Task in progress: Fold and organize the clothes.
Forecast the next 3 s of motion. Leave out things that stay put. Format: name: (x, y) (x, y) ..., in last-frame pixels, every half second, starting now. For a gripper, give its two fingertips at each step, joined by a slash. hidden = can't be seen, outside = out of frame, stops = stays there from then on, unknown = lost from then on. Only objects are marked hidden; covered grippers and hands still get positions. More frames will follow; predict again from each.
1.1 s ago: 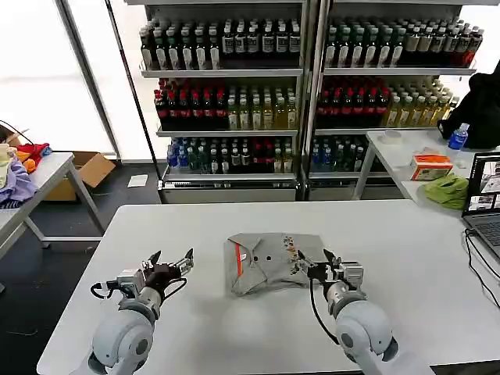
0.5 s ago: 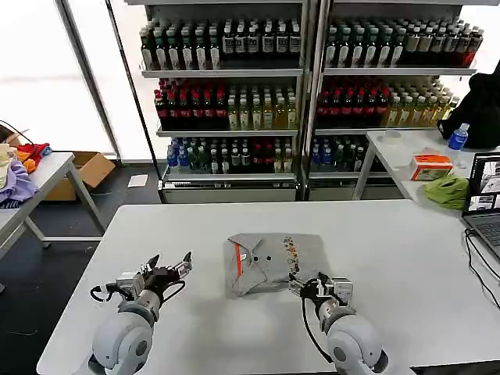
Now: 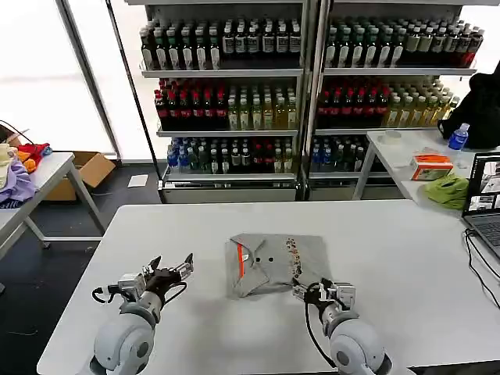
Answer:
robot's left gripper: (166, 256)/(192, 254) (165, 257)/(192, 255) (163, 260)/(190, 257) (167, 263)/(194, 260) (166, 264)/(193, 261) (160, 256)/(188, 253) (155, 251)/(184, 249)
robot's right gripper: (295, 279)/(320, 278) (296, 276)/(322, 272) (279, 275)/(304, 266) (267, 285)/(292, 277) (267, 289)/(292, 282) (291, 257)/(319, 251) (338, 247)/(368, 246)

